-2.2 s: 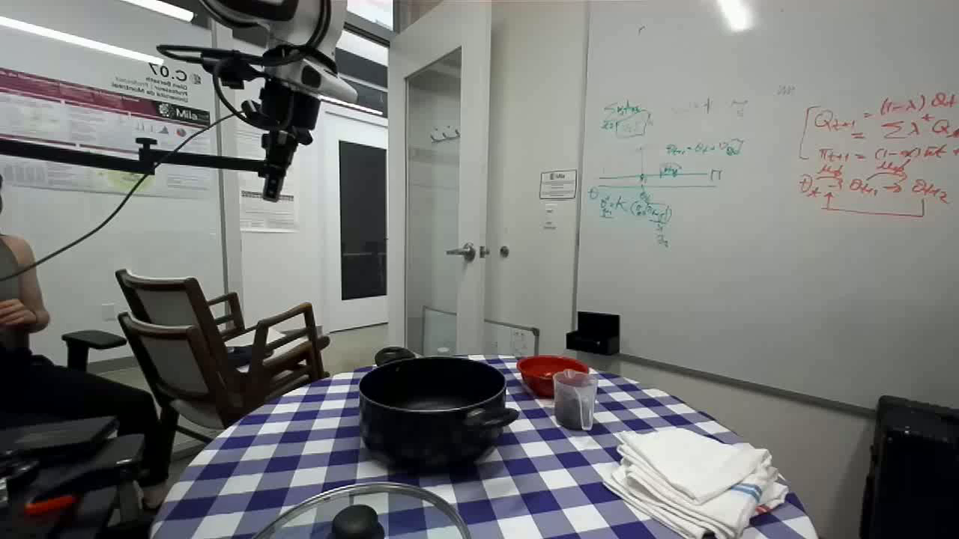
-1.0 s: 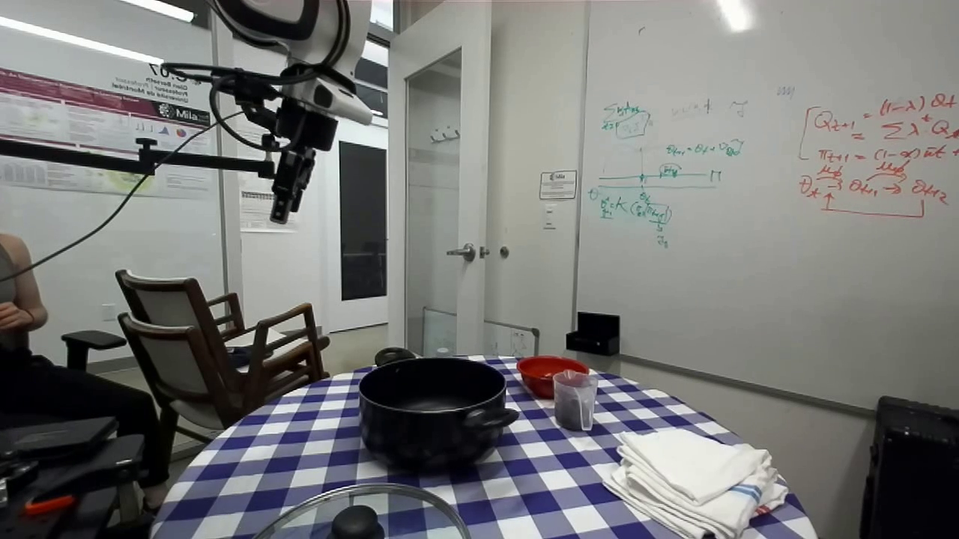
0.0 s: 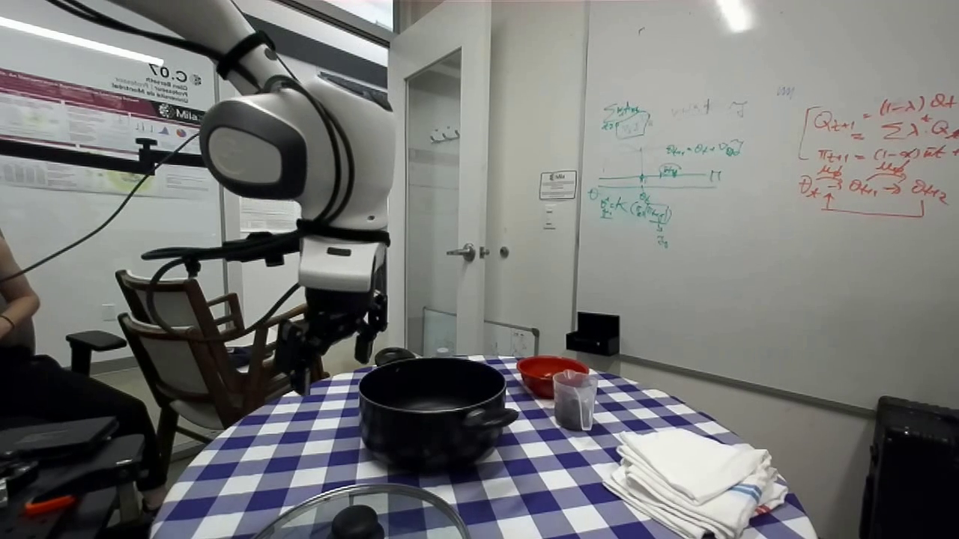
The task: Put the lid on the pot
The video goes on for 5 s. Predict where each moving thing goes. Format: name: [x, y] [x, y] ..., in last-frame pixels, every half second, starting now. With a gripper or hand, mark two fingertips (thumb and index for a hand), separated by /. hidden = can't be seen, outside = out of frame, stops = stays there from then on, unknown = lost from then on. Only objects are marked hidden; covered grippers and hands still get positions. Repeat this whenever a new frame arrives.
glass pot lid with black knob: [357, 535] [357, 535] [357, 535] [357, 535] [357, 535] [357, 535] [360, 535] [361, 535] [360, 536] [367, 486] [388, 377]
person's left hand: outside outside outside outside outside outside outside outside outside [5, 313]/[15, 322] [28, 323]/[50, 322]
gripper: [303, 394]/[359, 365] [298, 459]/[372, 429] [312, 494]/[391, 460] [334, 522]/[408, 484] outside/[399, 503] outside/[385, 505] outside/[371, 520] outside/[372, 519] outside/[371, 522] [346, 472]/[384, 454] [382, 324]/[404, 316]

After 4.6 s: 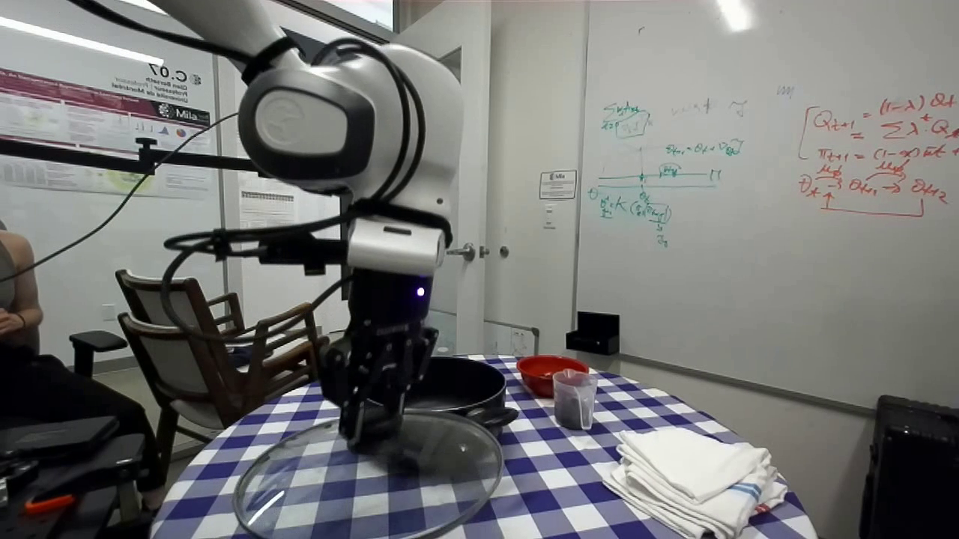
glass pot lid with black knob: [369, 475] [393, 352] [404, 306] [407, 321] [418, 344] [429, 355] [430, 362] [430, 373] stops
person's left hand: [5, 313]/[15, 322] [34, 325]/[59, 322] [43, 345]/[73, 338] [35, 363]/[64, 357] [29, 367]/[58, 359] [20, 370]/[50, 362] [14, 375]/[44, 368] [12, 377]/[42, 370] [17, 375]/[49, 367] stops
person's right hand: outside [36, 305]/[22, 320] [32, 308]/[11, 323] [26, 312]/[3, 325] [21, 315]/[0, 330] [15, 317]/[0, 332] stops
gripper: [352, 443]/[388, 427] [387, 307]/[405, 300] [397, 286]/[405, 280] [398, 308]/[405, 299] [411, 335]/[419, 325] [422, 341]/[431, 333] [422, 346]/[430, 339] [421, 356]/[430, 349] stops

